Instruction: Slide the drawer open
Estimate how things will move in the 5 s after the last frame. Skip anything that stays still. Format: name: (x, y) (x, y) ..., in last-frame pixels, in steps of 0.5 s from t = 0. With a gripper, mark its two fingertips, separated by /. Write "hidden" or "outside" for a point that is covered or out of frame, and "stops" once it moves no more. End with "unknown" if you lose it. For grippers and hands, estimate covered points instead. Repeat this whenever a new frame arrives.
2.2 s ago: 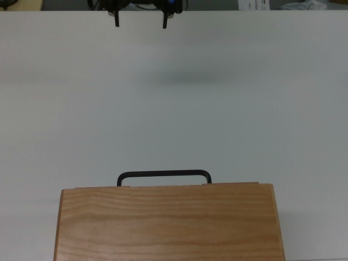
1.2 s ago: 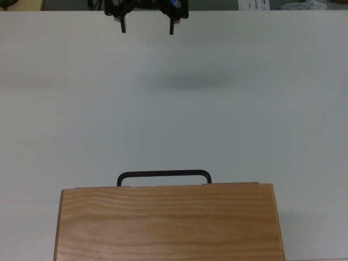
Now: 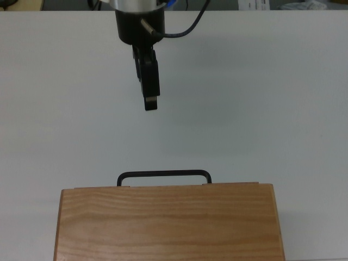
wooden drawer with black handle: (169, 254) (169, 254) (169, 254) (169, 254) (169, 252) (169, 244) (167, 221) (166, 185) (165, 156) (164, 137) (164, 129)
gripper: (145, 83)/(150, 109) (142, 123)/(150, 147) (151, 147)/(161, 171) (157, 166)/(166, 186) (171, 176)/(173, 181) (171, 175)/(173, 180) (169, 151)/(171, 156) (165, 118)/(167, 123) (157, 95)/(159, 100) (155, 79)/(157, 83) (155, 72)/(157, 76)

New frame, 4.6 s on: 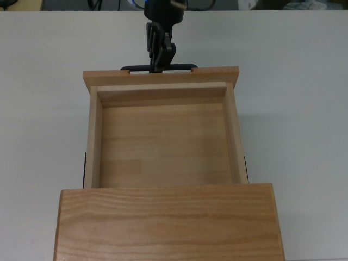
gripper: (154, 76)/(156, 80) (154, 72)/(157, 77) (155, 62)/(164, 77) (153, 50)/(174, 66) (146, 26)/(186, 31) (138, 10)/(179, 7) (131, 1)/outside (132, 6)/(174, 3) (132, 8)/(174, 4) stops

